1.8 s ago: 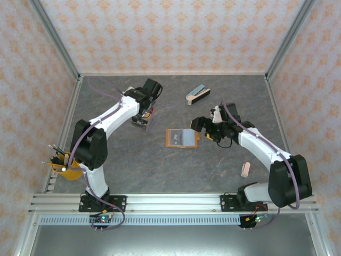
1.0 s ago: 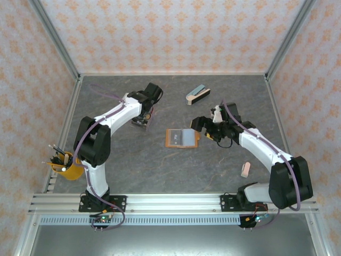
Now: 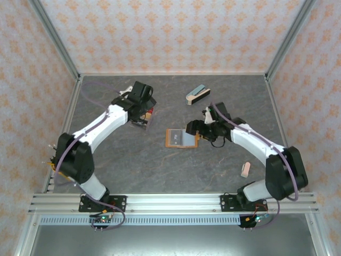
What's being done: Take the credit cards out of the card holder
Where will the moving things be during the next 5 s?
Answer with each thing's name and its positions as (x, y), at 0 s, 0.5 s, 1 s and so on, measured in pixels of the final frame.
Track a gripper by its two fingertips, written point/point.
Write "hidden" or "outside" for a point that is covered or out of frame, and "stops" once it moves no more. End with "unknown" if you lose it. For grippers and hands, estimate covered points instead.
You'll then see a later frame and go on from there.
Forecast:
orange card holder: (182, 138) (182, 138) (182, 138) (181, 138) (181, 139) (181, 139) (181, 139) (180, 139) (174, 140) stops
robot's left gripper: (139, 111)/(150, 102) (132, 127)/(148, 117) (144, 133)/(157, 127) (165, 140)/(171, 137) (169, 139)/(174, 136) (170, 140)/(174, 138) (172, 139)/(176, 138) (172, 139)/(173, 139) (165, 140)/(168, 139) (170, 140)/(176, 139) (179, 138)/(184, 135)
robot's right gripper: (188, 131)/(200, 135) (174, 136)/(187, 135) (179, 140)/(188, 139) (180, 140)/(187, 139) (181, 140)/(187, 139) (181, 140)/(186, 139) (181, 139)/(187, 139) (181, 138)/(188, 138) (183, 131)/(191, 133) (187, 129)/(195, 132) (192, 128)/(201, 130)

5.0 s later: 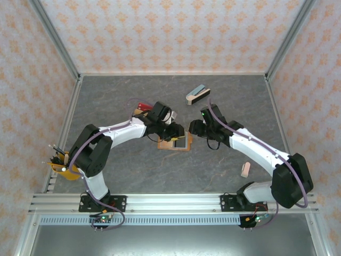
robot's left gripper: (179, 137)/(184, 135) (167, 135)/(174, 132) (170, 139)/(175, 137) (174, 138)/(177, 137) (176, 140)/(179, 139) stops
robot's right gripper: (192, 128)/(201, 130) (186, 131)/(190, 132) (184, 138)/(187, 139) stops

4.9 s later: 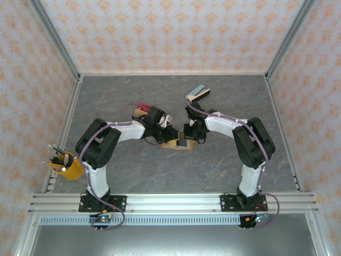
black credit card: (182, 139) (170, 133) (159, 128) (145, 126) (142, 124) (140, 124) (139, 124) (139, 123) (139, 123) hidden hidden
robot's left gripper: (177, 139)/(179, 139) (173, 139)/(174, 139) (159, 132)/(160, 132) (139, 125)/(139, 125) (136, 126)/(136, 126) (137, 120)/(137, 119) (139, 120)/(139, 120) (140, 120)/(143, 115) (130, 118)/(143, 107) (118, 130)/(137, 120) (126, 131)/(144, 124)
robot's right gripper: (187, 138)/(188, 139) (187, 138)/(189, 139) (185, 128)/(190, 129) (190, 121)/(206, 125) (192, 127)/(210, 131) (191, 128)/(209, 131) (191, 128)/(209, 131) (190, 130)/(208, 132) (185, 132)/(202, 132) (173, 135)/(182, 137) (175, 135)/(178, 136)

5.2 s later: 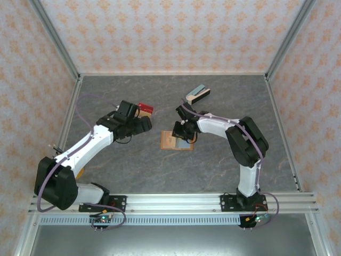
robot's left gripper: (129, 131)/(147, 125) (133, 131)/(151, 125) (138, 133)/(155, 127) (155, 138)/(165, 135) (163, 143)/(167, 141) (166, 142)/(168, 141) (166, 143)/(168, 142) (166, 143)/(168, 142) (166, 143)/(169, 142) (167, 140)/(170, 139) (169, 142)/(170, 142)
robot's right gripper: (175, 136)/(178, 137) (174, 136)/(177, 136) (176, 138)/(177, 138) (178, 137)/(182, 137) (177, 140)/(180, 141) (178, 142)/(181, 143) (177, 143)/(179, 143) (177, 143)/(178, 143) (178, 142)/(178, 142) (180, 141)/(180, 141) (181, 141)/(181, 141)

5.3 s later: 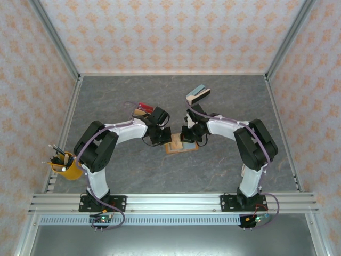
tan credit card: (177, 142) (177, 142) (177, 141) (180, 141) (180, 136) (180, 129) (179, 123) (168, 125) (158, 127) (148, 125) (142, 115)
robot's left gripper: (169, 142)/(169, 142) (169, 142)/(169, 142) (169, 142)/(169, 142) (169, 142)/(169, 142) (168, 137)/(172, 135) (167, 130)/(177, 123) (175, 125)/(182, 118) (178, 122)/(179, 121) (166, 128)/(166, 128) (144, 121)/(144, 121) (138, 111)/(138, 111)
robot's right gripper: (182, 141)/(182, 141) (179, 142)/(183, 142) (181, 142)/(181, 142) (185, 140)/(185, 140) (189, 133)/(189, 133) (188, 126)/(188, 126) (185, 122)/(185, 122) (185, 122)/(185, 122) (190, 126)/(200, 131) (195, 124)/(211, 129) (197, 125)/(213, 129)

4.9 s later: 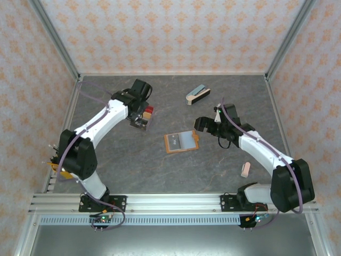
robot's left gripper: (138, 111)/(138, 111) (138, 113)/(138, 113) (140, 113)/(141, 112) (140, 110)/(142, 108) (135, 110)/(138, 107) (124, 134)/(137, 125) (130, 136)/(147, 129) (140, 133)/(157, 128) (160, 137)/(167, 134) (167, 140)/(172, 137) (168, 140)/(173, 137)
robot's right gripper: (197, 124)/(213, 129) (198, 125)/(213, 129) (198, 125)/(213, 129) (197, 126)/(213, 130) (193, 129)/(208, 131) (178, 139)/(193, 136) (175, 141)/(188, 139) (178, 144)/(188, 142) (180, 143)/(187, 142) stops

